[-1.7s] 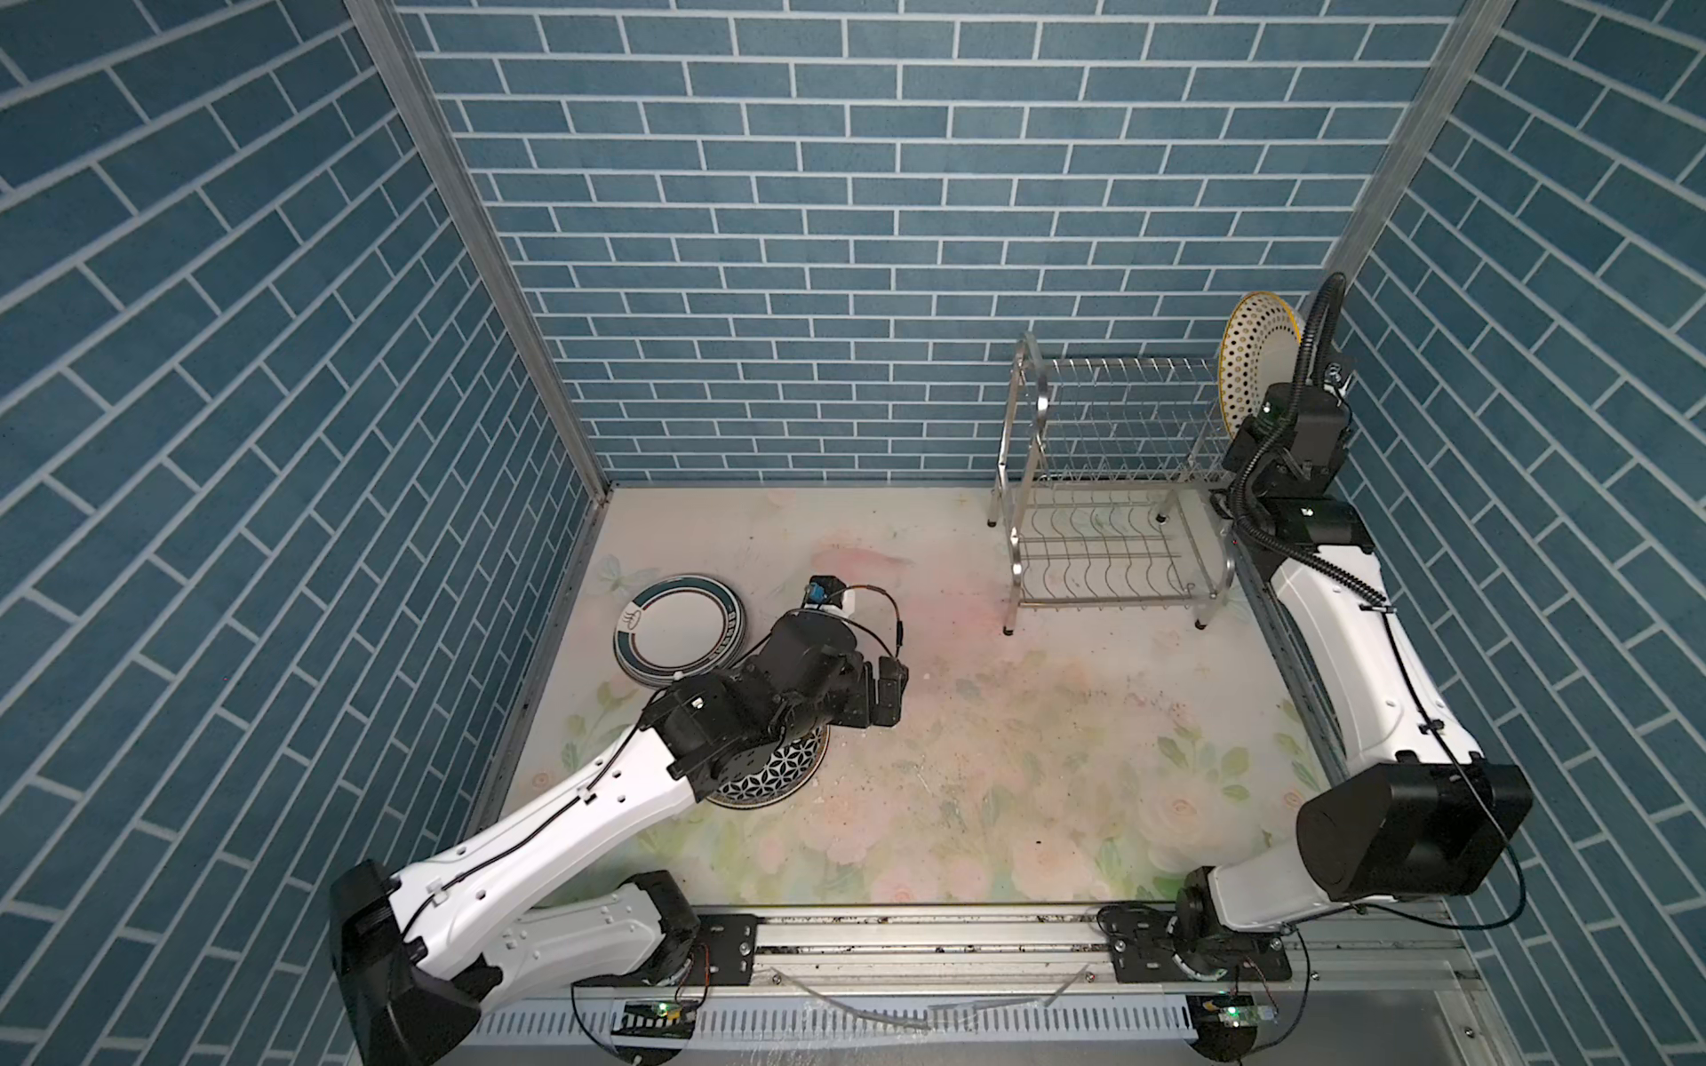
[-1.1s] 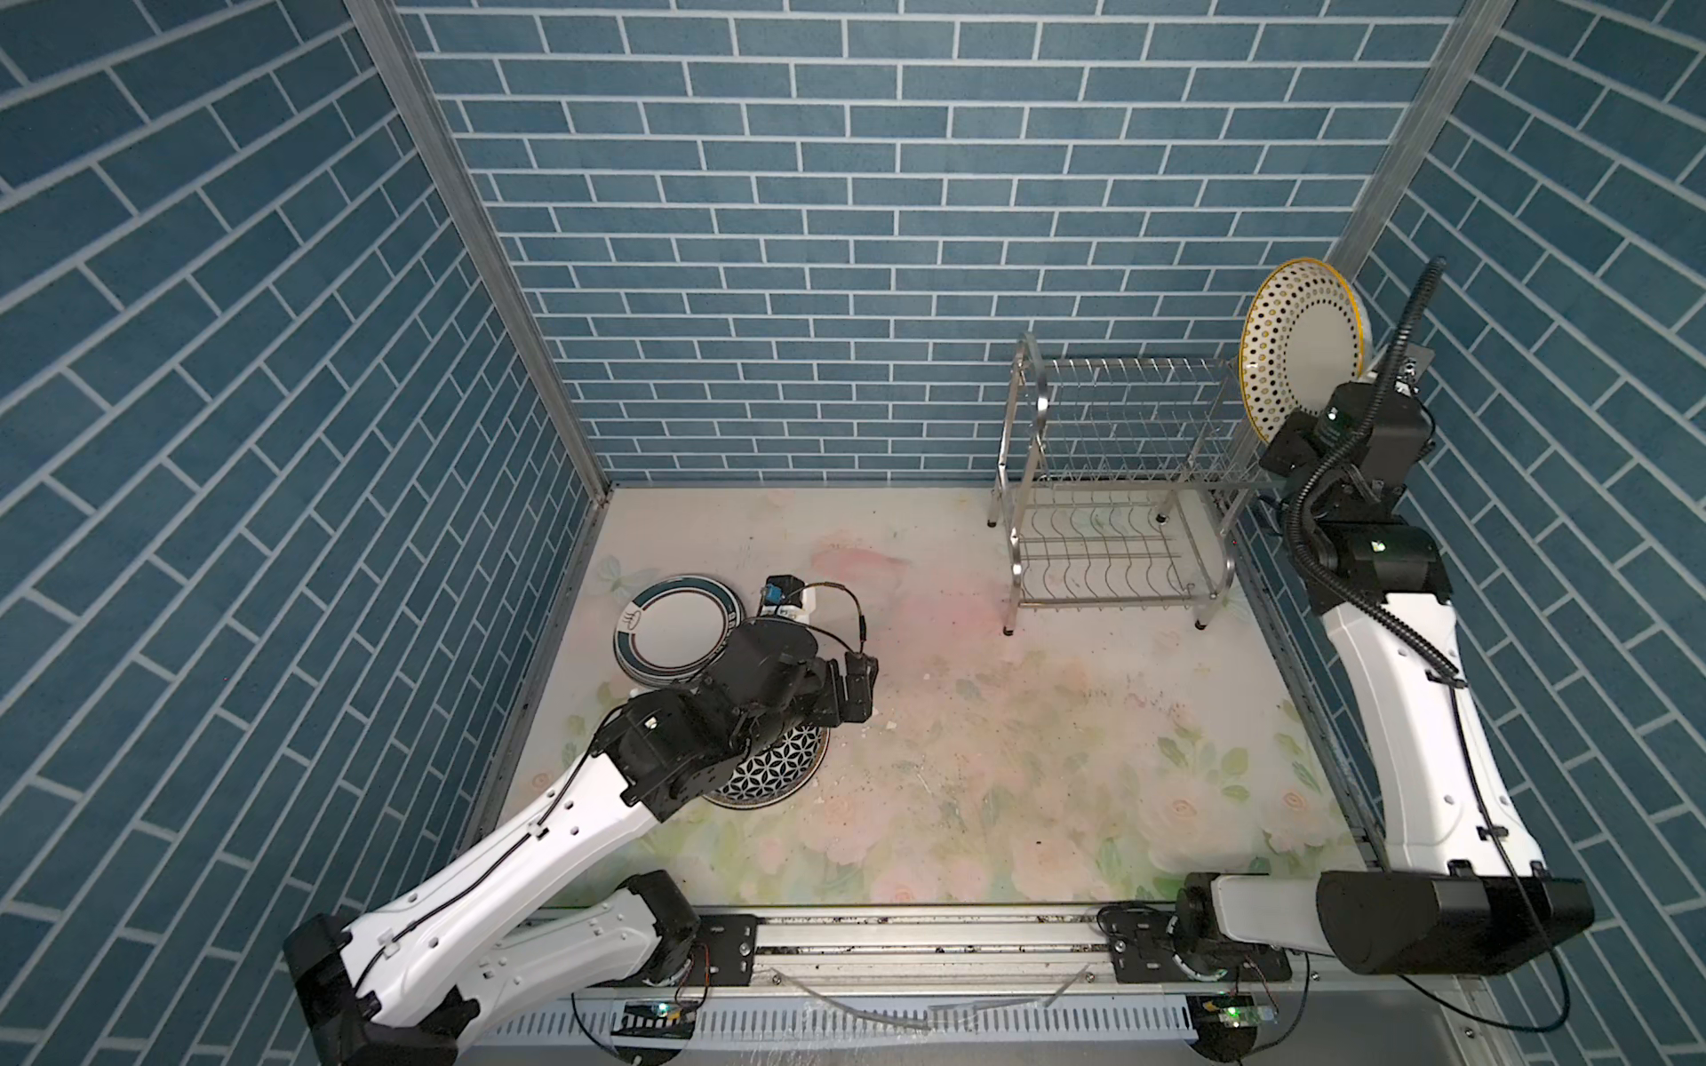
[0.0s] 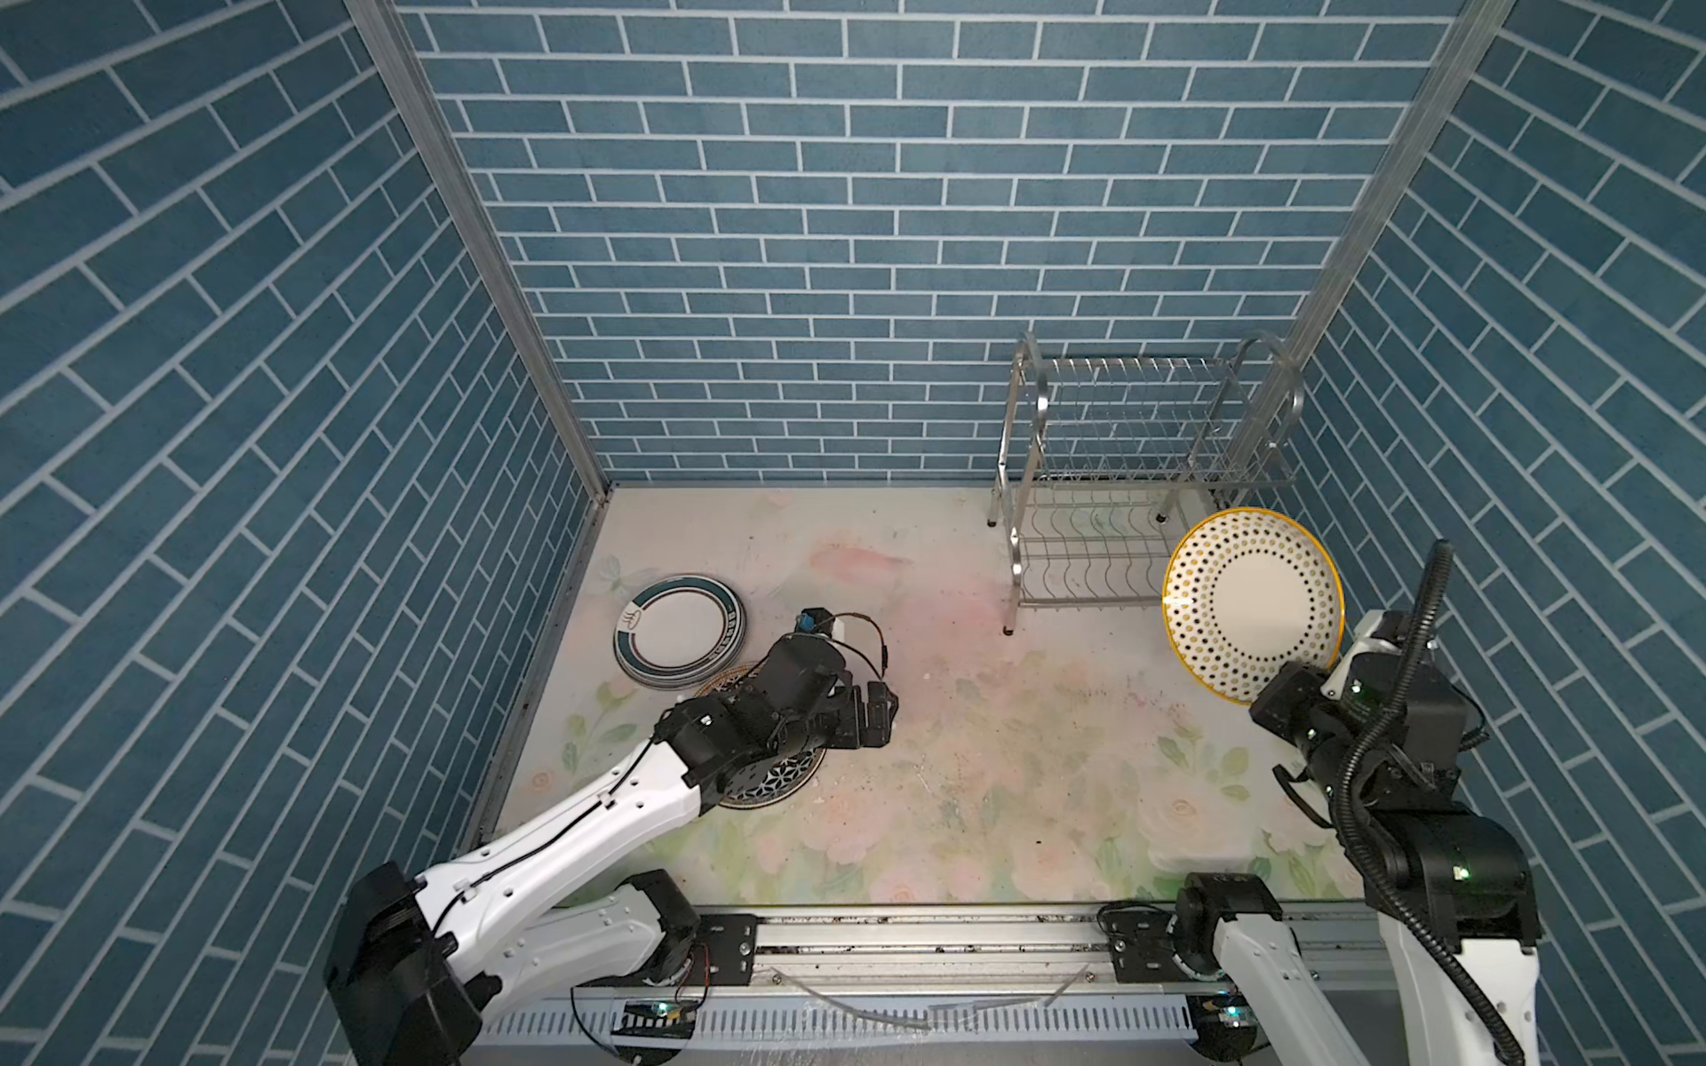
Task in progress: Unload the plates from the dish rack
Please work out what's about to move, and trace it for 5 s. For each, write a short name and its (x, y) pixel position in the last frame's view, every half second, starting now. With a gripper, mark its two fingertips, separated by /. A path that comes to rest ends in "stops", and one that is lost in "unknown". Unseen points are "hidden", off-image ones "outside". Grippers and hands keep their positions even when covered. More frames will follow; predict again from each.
yellow-rimmed dotted plate: (1253, 608) (1141, 684) (1075, 697) (1035, 682) (1010, 679) (997, 677) (1003, 672) (1008, 677) (973, 686) (913, 674) (838, 681)
left gripper: (888, 736)/(896, 698) (911, 741)/(920, 721) (936, 739)/(946, 727) (954, 726)/(967, 715) (956, 715)/(968, 704) (949, 706)/(960, 696) (944, 698)/(952, 690) (944, 698)/(952, 690) (911, 704)/(919, 696) (852, 700)/(860, 692) (780, 715)/(786, 707)
right gripper: (1288, 669)/(1282, 685) (1173, 736)/(1177, 748) (1104, 745)/(1112, 755) (1064, 726)/(1073, 737) (1041, 720)/(1051, 731) (1029, 717)/(1040, 728) (1028, 716)/(1041, 726) (1021, 712)/(1045, 730) (1021, 704)/(1043, 726) (1035, 698)/(1055, 720) (1064, 691)/(1081, 717)

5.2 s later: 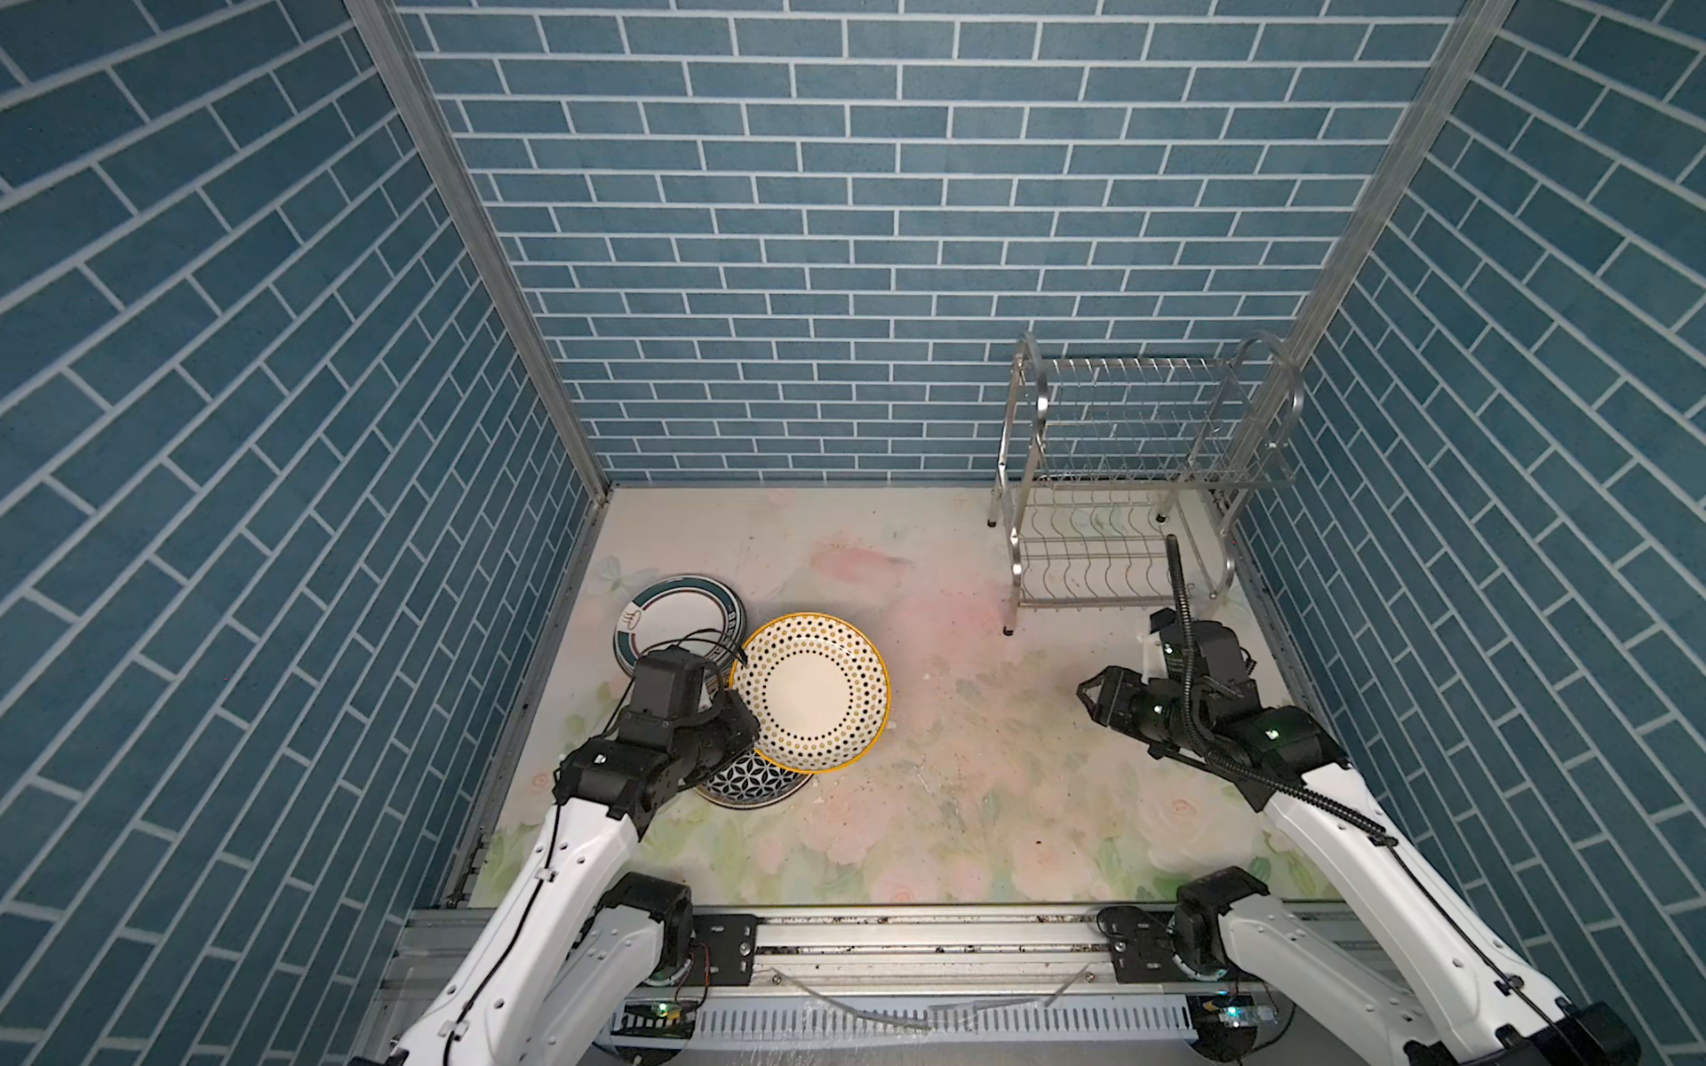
yellow-rimmed dotted plate: (808, 693) (774, 700) (753, 709) (752, 719) (754, 725) stops
left gripper: (752, 728)/(757, 720) (723, 744)/(729, 736) (706, 760)/(712, 752) (707, 770)/(713, 762) (709, 776)/(714, 768) (711, 777)/(716, 769) (712, 780)/(723, 762) (710, 781)/(729, 746) (706, 779)/(730, 732) (693, 765)/(718, 715) (677, 731)/(699, 692)
right gripper: (1077, 688)/(1093, 717) (1085, 693)/(1100, 722) (1090, 696)/(1104, 725) (1091, 696)/(1104, 726) (1093, 696)/(1106, 728) (1093, 697)/(1106, 729) (1093, 698)/(1106, 730) (1095, 697)/(1106, 730) (1091, 692)/(1098, 729) (1107, 671)/(1104, 712) (1153, 649)/(1142, 687)

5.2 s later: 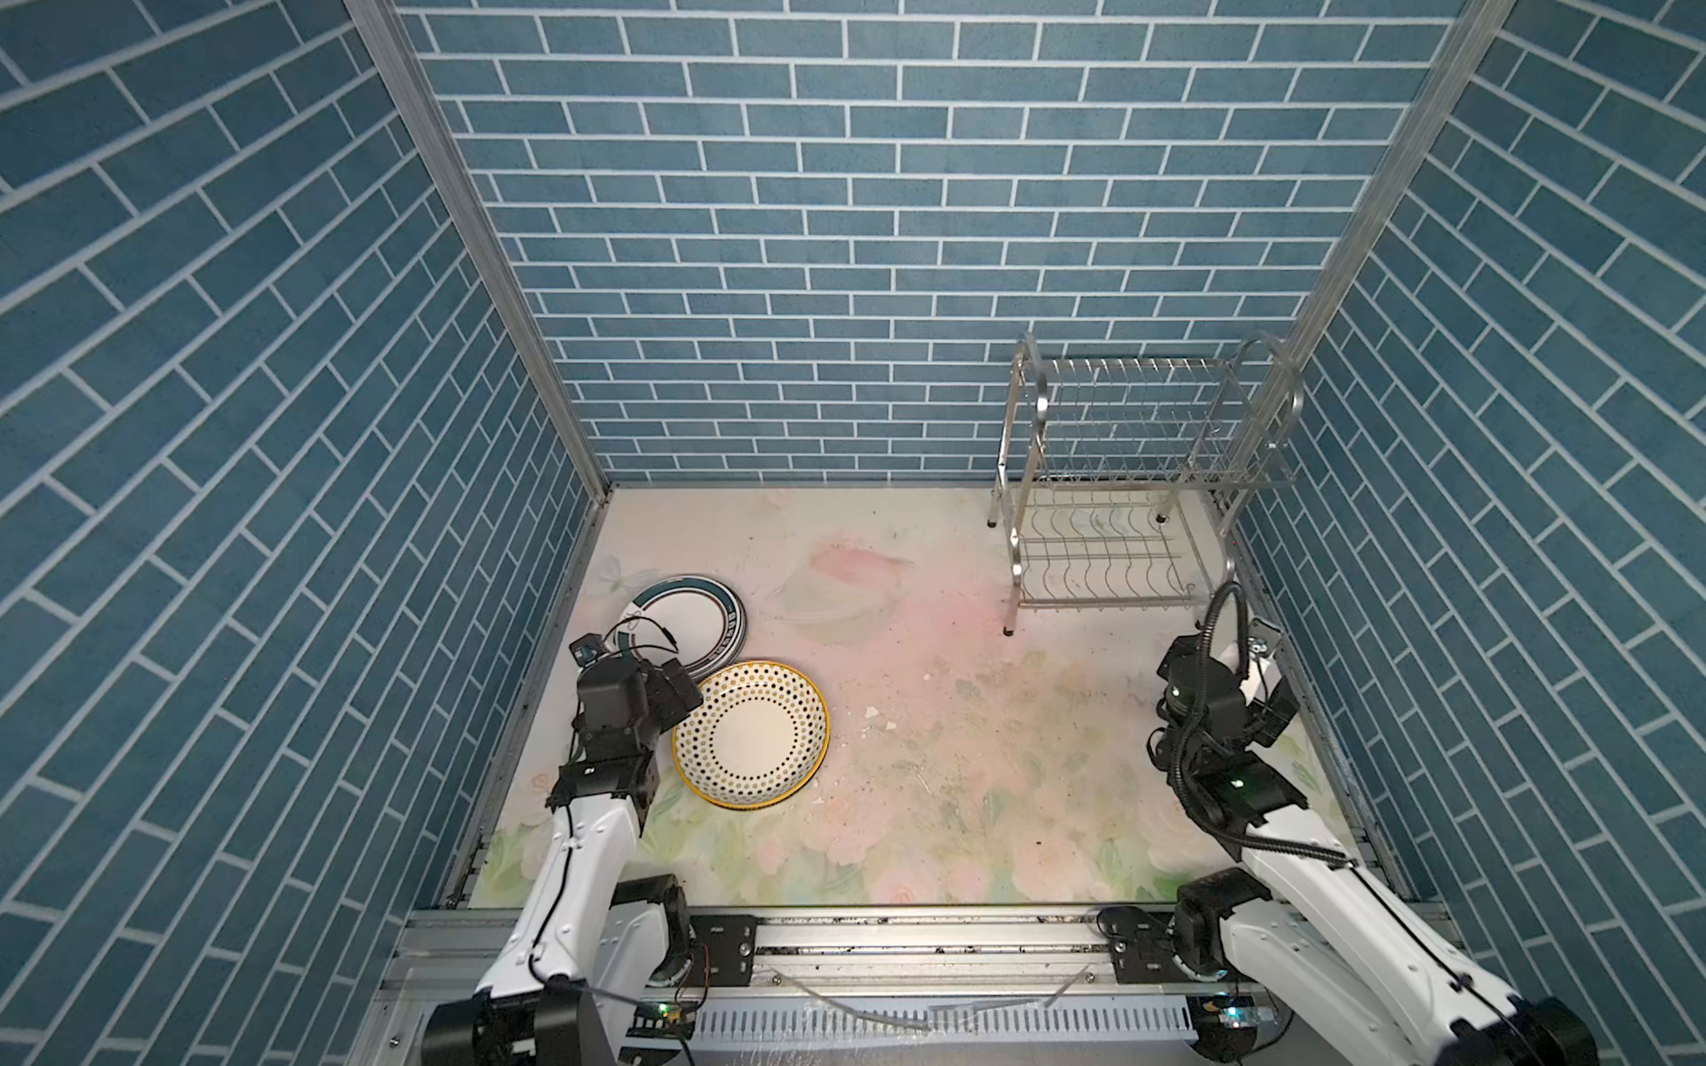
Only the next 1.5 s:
left gripper: (672, 714)/(693, 682) (679, 700)/(704, 673) (686, 686)/(714, 664) (693, 672)/(725, 656)
right gripper: (1176, 642)/(1162, 677) (1161, 640)/(1150, 675) (1147, 637)/(1137, 673) (1133, 634)/(1125, 672)

